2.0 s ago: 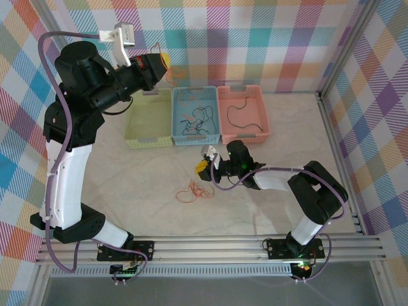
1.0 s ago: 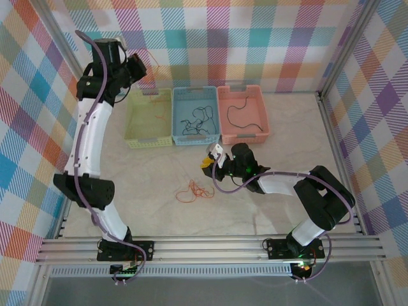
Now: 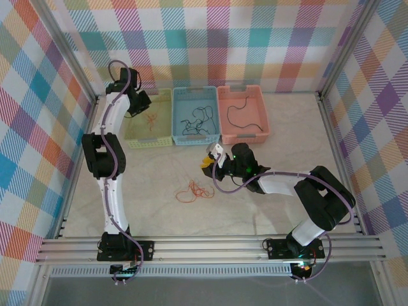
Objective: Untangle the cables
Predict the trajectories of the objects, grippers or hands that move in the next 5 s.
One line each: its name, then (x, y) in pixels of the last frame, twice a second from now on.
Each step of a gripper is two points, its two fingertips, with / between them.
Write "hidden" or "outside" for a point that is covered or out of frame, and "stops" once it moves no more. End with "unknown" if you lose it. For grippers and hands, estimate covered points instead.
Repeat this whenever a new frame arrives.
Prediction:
robot's left gripper: (143, 108)/(144, 108) (142, 112)/(147, 109) (148, 124)/(155, 119) (158, 173)/(165, 169) (159, 181)/(166, 178) (161, 184)/(168, 181) (161, 184)/(168, 181) (161, 184)/(168, 181) (169, 183)/(177, 180) (181, 179)/(189, 177) (184, 176)/(192, 176)
robot's right gripper: (200, 166)/(203, 162) (200, 167)/(203, 162) (200, 167)/(203, 161) (200, 167)/(203, 161) (199, 168)/(203, 161) (191, 180)/(193, 172) (191, 187)/(193, 180) (191, 184)/(191, 184) (192, 180)/(192, 180) (192, 176)/(192, 176) (194, 174)/(194, 174)

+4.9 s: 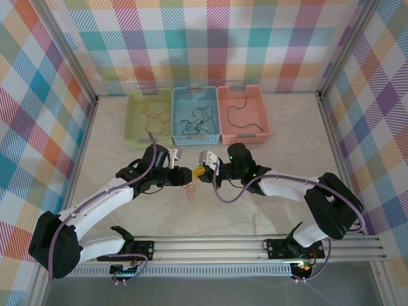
orange cable: (191, 187) (191, 187) (194, 181) (195, 173) (196, 166) (201, 164) (201, 166) (201, 168) (204, 175) (208, 176) (212, 174)
robot's left gripper: (184, 176)/(192, 176) (185, 174)/(194, 174) (189, 181)/(198, 181) (184, 181)/(192, 180) (173, 181)/(177, 180) (161, 177)/(165, 176) (166, 179)/(178, 178) (177, 163)/(188, 165) (196, 149)/(205, 157) (202, 151)/(210, 161) (206, 150)/(213, 159)
robot's right gripper: (194, 174)/(194, 174) (195, 172)/(195, 172) (196, 169)/(196, 168) (201, 163)/(201, 163) (215, 155)/(215, 155) (225, 148)/(225, 147) (219, 153)/(220, 153) (218, 153)/(218, 153) (214, 155)/(214, 155) (213, 157)/(213, 157) (212, 158)/(212, 158)

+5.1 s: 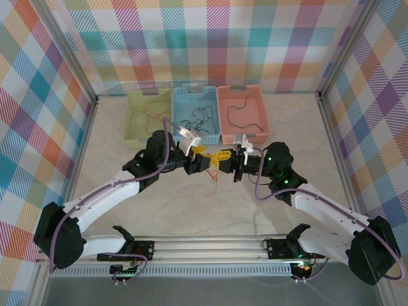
orange cable: (213, 174) (203, 176) (201, 164) (206, 163) (209, 171) (207, 174) (200, 164) (198, 163) (208, 158) (240, 147) (230, 154)
robot's left gripper: (206, 150)/(213, 158) (201, 149)/(210, 155) (189, 148)/(198, 151) (172, 146)/(181, 147) (167, 148)/(176, 149) (158, 154)/(173, 154) (140, 162)/(155, 159) (122, 168)/(139, 162) (133, 169)/(150, 164) (156, 178)/(171, 176) (181, 175)/(192, 174)
robot's right gripper: (212, 159)/(212, 158) (213, 161)/(213, 161) (224, 163)/(224, 163) (234, 162)/(234, 161) (232, 159)/(232, 159) (226, 156)/(226, 155) (223, 150)/(223, 150) (224, 147)/(225, 147) (230, 143)/(231, 143) (256, 135)/(257, 135) (246, 138)/(246, 138)

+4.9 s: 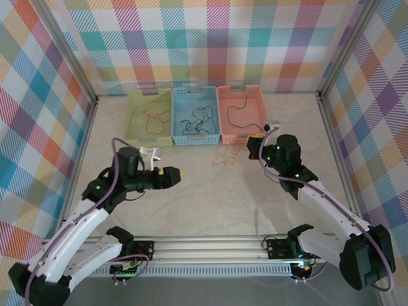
orange cable: (229, 154) (230, 156) (231, 158) (229, 160) (227, 166) (204, 179) (190, 186) (192, 178) (189, 177) (181, 170) (167, 156)
robot's left gripper: (172, 176)/(183, 175) (215, 163)/(225, 165) (225, 161)/(235, 166) (225, 162)/(234, 168) (225, 168)/(225, 168) (201, 171)/(201, 171) (187, 172)/(188, 172) (189, 163)/(189, 163) (189, 162)/(190, 162) (181, 157)/(181, 157) (163, 114)/(164, 114)
robot's right gripper: (248, 137)/(248, 137) (240, 139)/(240, 139) (239, 139)/(240, 139) (239, 139)/(240, 139) (243, 138)/(243, 138) (253, 139)/(254, 139) (240, 138)/(245, 137) (207, 177)/(209, 160) (194, 181)/(195, 171) (203, 163)/(205, 159) (205, 164)/(213, 150)

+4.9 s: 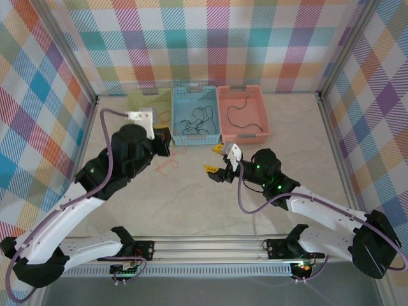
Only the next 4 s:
orange cable: (168, 159) (163, 145) (157, 130) (151, 116) stops
robot's left gripper: (167, 128)/(167, 128) (143, 65)/(144, 65) (141, 75)/(141, 75) (138, 127)/(157, 119) (119, 148)/(141, 141) (126, 157)/(148, 156) (133, 153)/(154, 153) (133, 153)/(154, 153) unknown
robot's right gripper: (205, 166)/(212, 150) (206, 162)/(215, 150) (207, 161)/(216, 150) (207, 161)/(217, 149) (236, 142)/(254, 135) (266, 150)/(286, 149) (274, 148)/(293, 149) (271, 147)/(293, 148) unknown

